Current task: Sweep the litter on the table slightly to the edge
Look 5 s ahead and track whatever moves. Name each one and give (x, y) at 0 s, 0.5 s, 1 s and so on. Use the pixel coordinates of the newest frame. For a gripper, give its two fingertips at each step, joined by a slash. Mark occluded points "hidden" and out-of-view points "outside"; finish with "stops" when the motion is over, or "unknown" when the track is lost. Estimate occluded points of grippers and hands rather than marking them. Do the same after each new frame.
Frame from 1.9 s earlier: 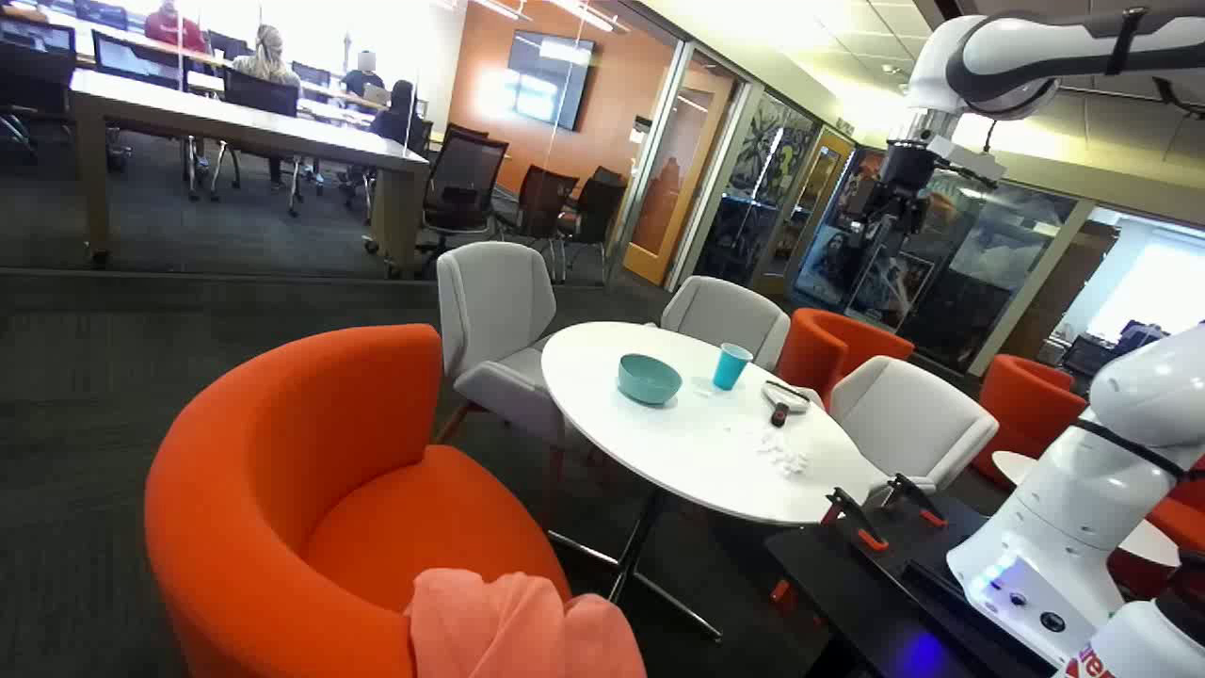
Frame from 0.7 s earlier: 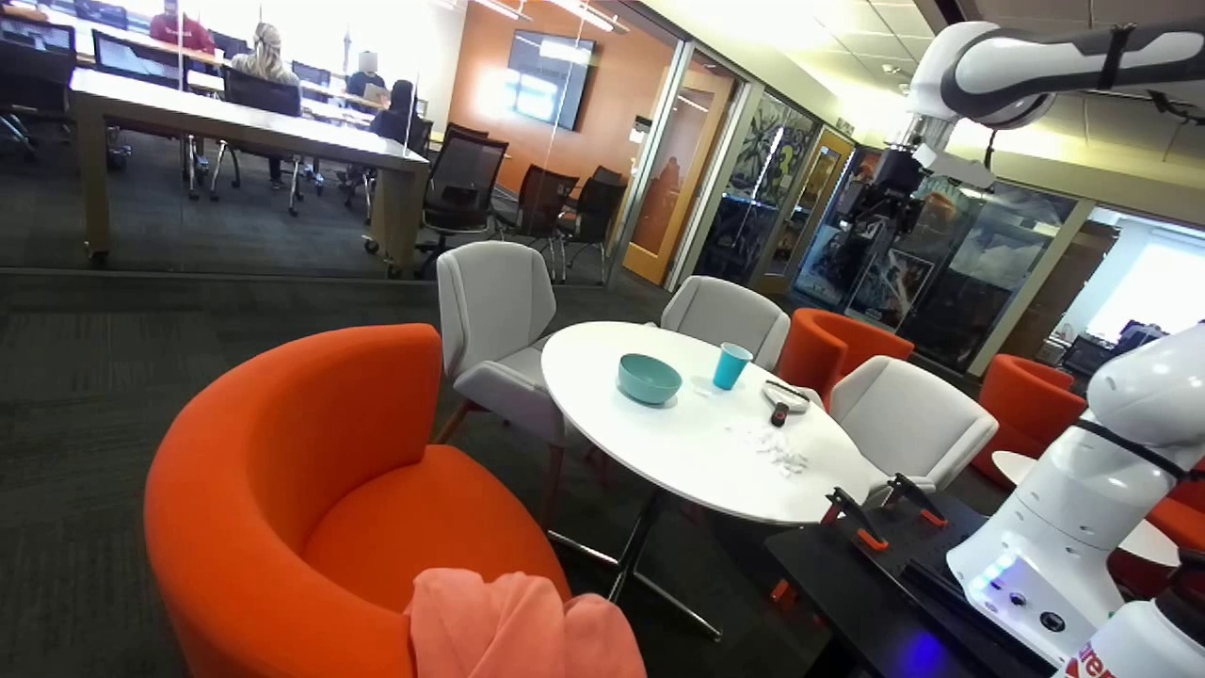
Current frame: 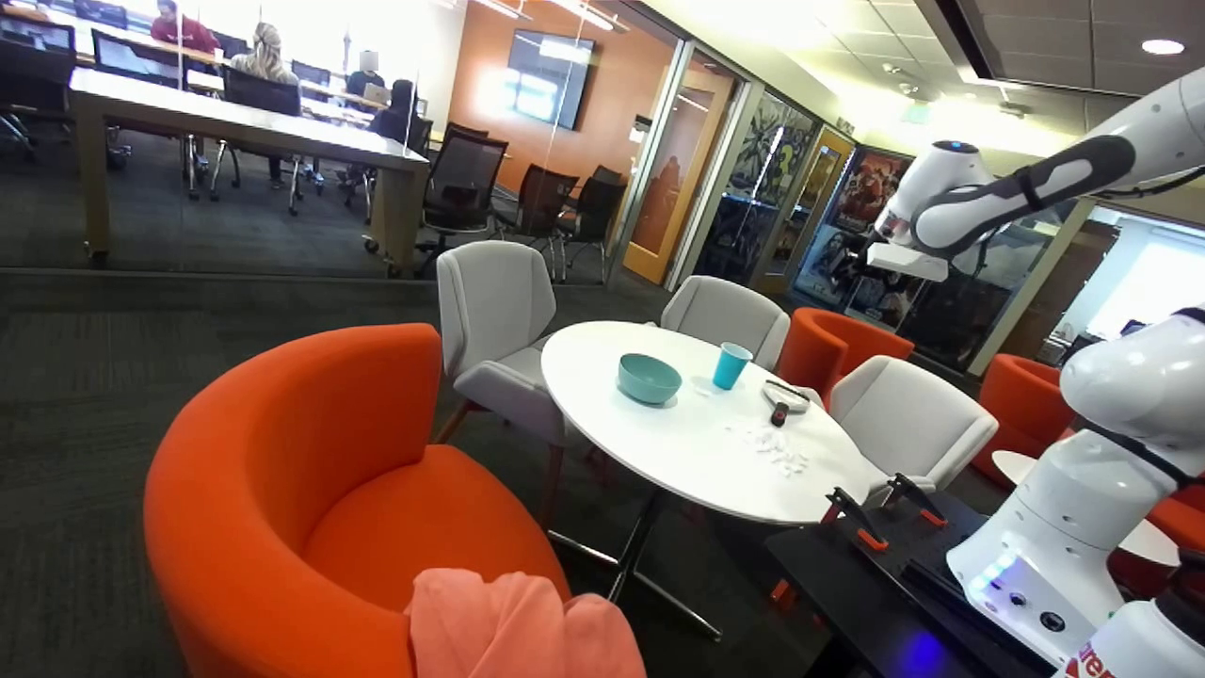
gripper: (872, 301)/(834, 292) (888, 337)/(848, 328) (880, 339)/(841, 327) (842, 373)/(807, 359) (825, 383)/(792, 370) (819, 377)/(788, 361) (811, 396)/(781, 380) (809, 406)/(779, 392) (805, 409)/(774, 396) (798, 414)/(768, 401) (794, 415)/(765, 403)

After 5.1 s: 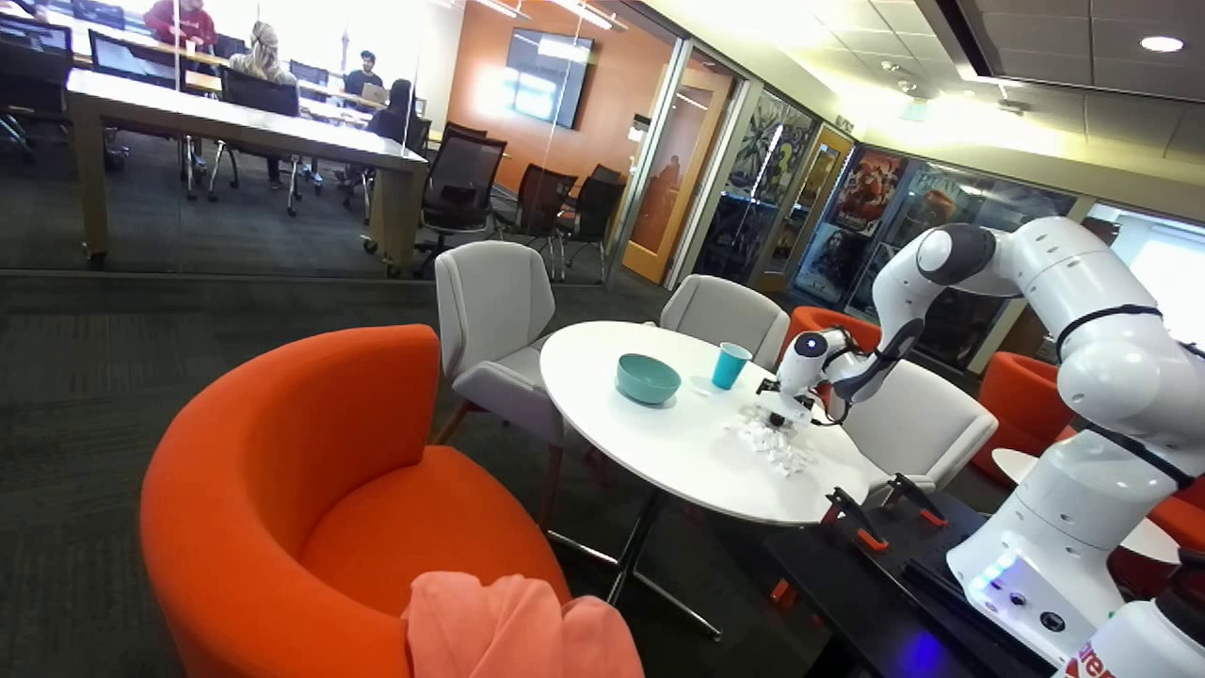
small hand brush: (785, 401) (785, 401) (783, 401) (787, 398) (801, 393) (805, 403) (801, 413) (779, 422) (760, 422) (742, 422) (755, 413)
gripper: (794, 415)/(765, 403) (786, 413)/(767, 404) (783, 412)/(766, 404) (787, 410)/(775, 405) (807, 394)/(794, 388) (817, 394)/(803, 388) (810, 407)/(797, 399) (785, 417)/(771, 409) (767, 418)/(752, 410) (755, 416)/(739, 408) (766, 401)/(750, 394)

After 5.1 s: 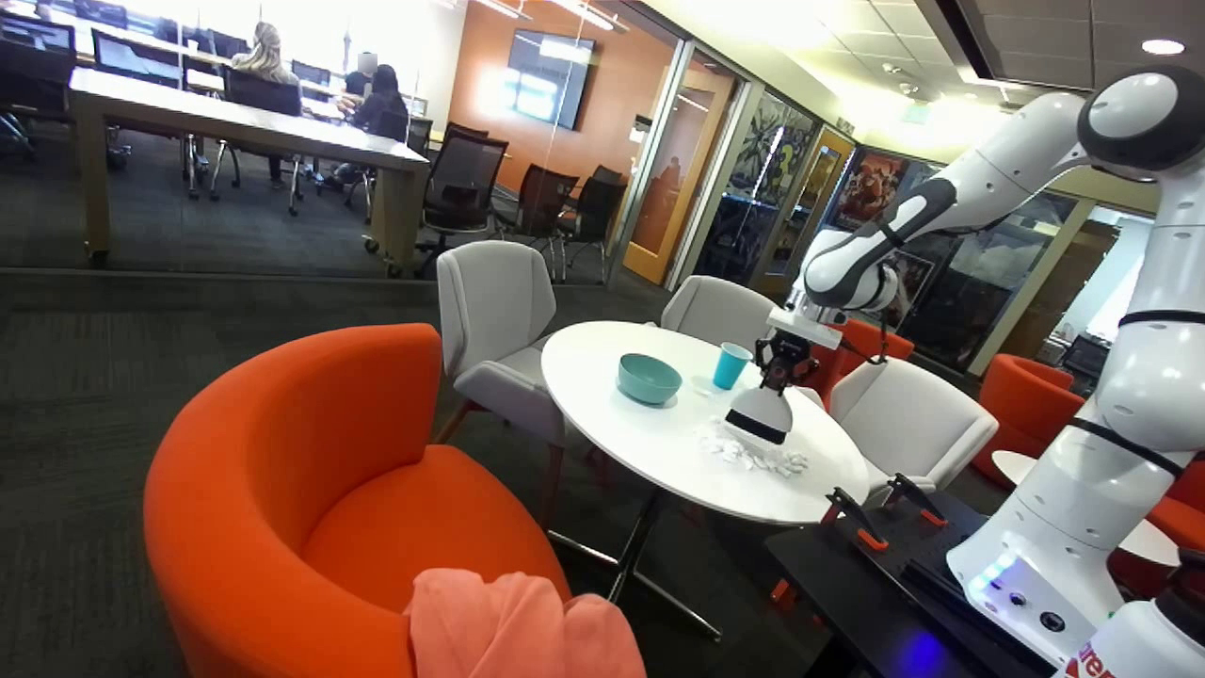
small hand brush: (761, 411) (797, 404) (834, 397) (835, 407) (831, 418) (818, 433) (813, 449) (791, 457) (761, 459) (775, 428) (789, 398)
pile of white litter scraps: (753, 454) (753, 454) (753, 454) (753, 454) (753, 454) (753, 454) (752, 454) (742, 455) (726, 457) stops
gripper: (779, 394)/(763, 387) (823, 375)/(808, 368) (830, 389)/(816, 382) (829, 396)/(814, 388) (826, 409)/(812, 401) (811, 421)/(798, 411) (807, 435)/(795, 424) (779, 449)/(766, 437) (740, 459)/(726, 447) (743, 427)/(729, 416) (774, 376)/(760, 365)

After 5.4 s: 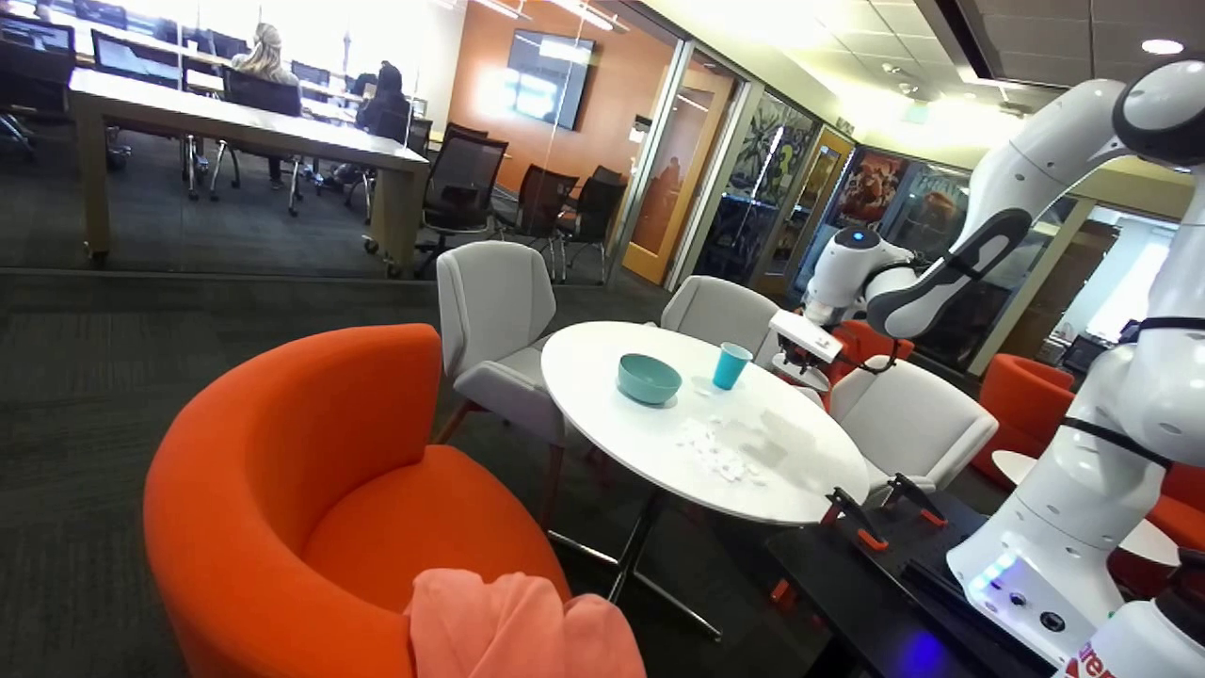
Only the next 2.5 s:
small hand brush: (800, 373) (813, 385) (802, 400) (794, 411) (792, 418) (791, 425)
gripper: (800, 371)/(786, 362) (816, 389)/(802, 381) (804, 412)/(790, 404) (788, 420)/(776, 412) (786, 430)/(770, 418) (798, 393)/(771, 370)

